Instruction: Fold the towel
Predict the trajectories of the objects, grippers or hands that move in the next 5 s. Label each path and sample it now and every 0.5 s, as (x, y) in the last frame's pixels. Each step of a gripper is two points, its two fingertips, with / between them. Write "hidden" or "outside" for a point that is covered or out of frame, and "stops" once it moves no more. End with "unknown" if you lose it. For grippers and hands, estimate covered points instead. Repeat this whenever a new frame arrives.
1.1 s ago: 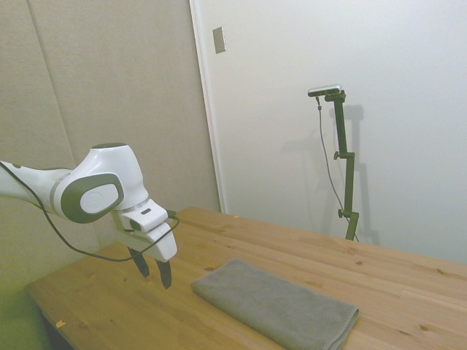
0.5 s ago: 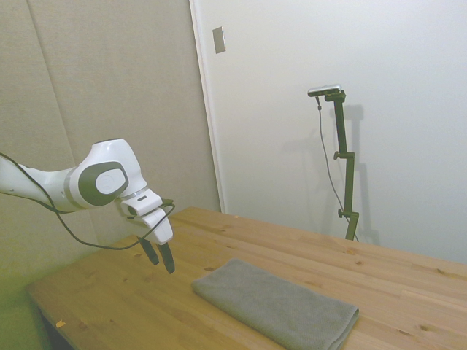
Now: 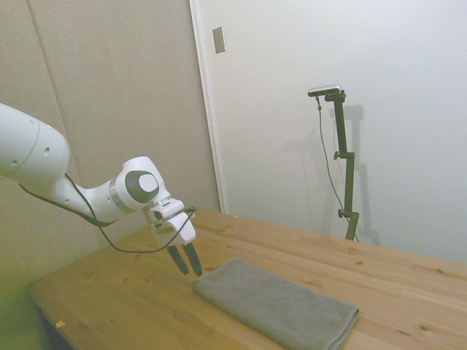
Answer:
gray towel: (277, 305) (277, 305) (278, 305) (280, 305) (282, 305) (284, 306) (283, 301) (286, 299) (291, 302) (297, 306) (303, 311)
gripper: (198, 273)/(185, 271) (209, 272)/(198, 273) (221, 277)/(210, 278) (240, 283)/(230, 283) (237, 284)/(229, 283) (234, 286)/(230, 285) (236, 269)/(236, 269) (243, 252)/(243, 252) (264, 267)/(264, 267) (280, 282)/(279, 282) (291, 290)/(290, 289)

